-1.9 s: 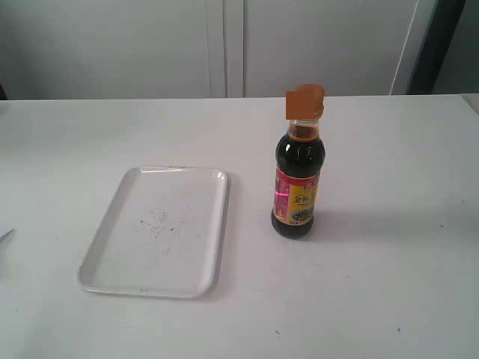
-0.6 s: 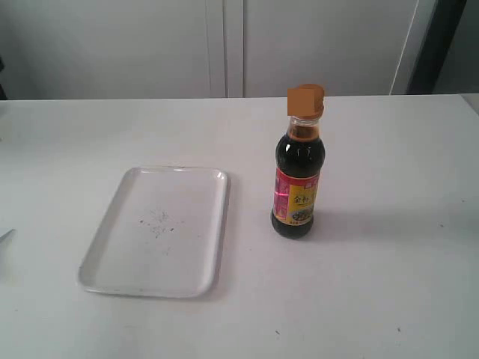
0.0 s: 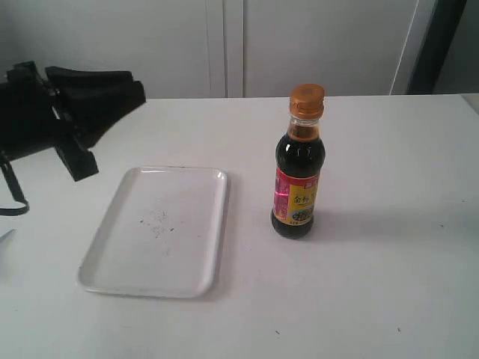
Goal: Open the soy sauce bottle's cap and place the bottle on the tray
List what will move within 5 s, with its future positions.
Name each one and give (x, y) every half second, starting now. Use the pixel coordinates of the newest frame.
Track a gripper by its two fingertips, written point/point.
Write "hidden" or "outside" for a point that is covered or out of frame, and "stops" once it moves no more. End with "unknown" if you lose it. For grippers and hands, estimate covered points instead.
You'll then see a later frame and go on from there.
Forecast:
robot's left gripper: (136, 77)/(150, 91) (198, 103)/(233, 146) (257, 113)/(290, 150) (284, 126)/(317, 161) (301, 134)/(334, 167) (305, 139)/(338, 170) (305, 147)/(339, 178) (311, 153)/(338, 176) (317, 159)/(339, 183) (318, 162)/(339, 187) (319, 163)/(340, 188)

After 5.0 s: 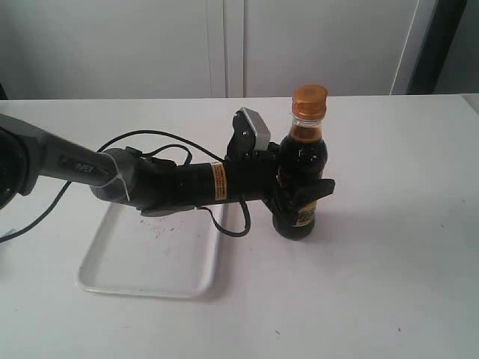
robot's right gripper: outside outside outside (418, 76)/(418, 76) (373, 101)/(373, 101) (338, 97)/(338, 97) (326, 99)/(326, 99) (317, 98)/(317, 98) (317, 92)/(317, 92) (272, 80)/(273, 80) (313, 44)/(313, 44)

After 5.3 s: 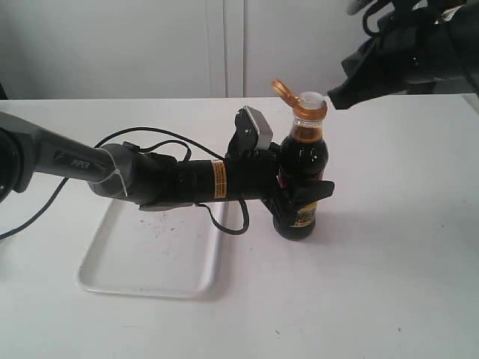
soy sauce bottle with orange flip cap: (302, 165) (302, 165) (304, 149) (306, 133) (251, 126) (187, 132) (157, 141) (150, 149) (148, 166) (140, 172) (131, 174)
robot's left gripper: (317, 167)/(337, 192) (317, 167)/(338, 192) (318, 163)/(338, 191) (324, 127)/(345, 160) (287, 124)/(308, 161) (199, 129)/(222, 157) (171, 133)/(197, 157) (163, 142)/(191, 161) (161, 156)/(189, 175) (147, 163)/(177, 179) (132, 172)/(176, 190)
robot's right gripper: (345, 70)/(346, 70) (401, 118)/(401, 118) (403, 144)/(403, 144) (401, 144)/(402, 144) (401, 142)/(401, 142) (399, 141)/(399, 141) (398, 143)/(398, 143) stops

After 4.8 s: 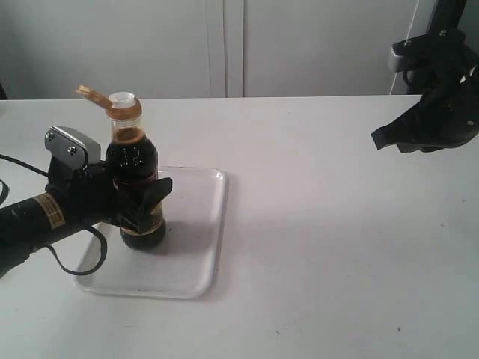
soy sauce bottle with orange flip cap: (134, 172) (127, 177) stops
robot's left gripper: (142, 164)/(174, 178) (131, 171)/(176, 190) (117, 142)/(167, 163) (95, 112)/(152, 134) (66, 65)/(130, 85) (30, 26)/(59, 29) outside outside outside outside outside
robot's right gripper: (398, 146)/(398, 146) (398, 146)/(398, 146) (398, 145)/(398, 145) (397, 144)/(397, 144) (396, 144)/(396, 144) (404, 133)/(404, 133) (449, 166)/(449, 166) outside outside outside outside

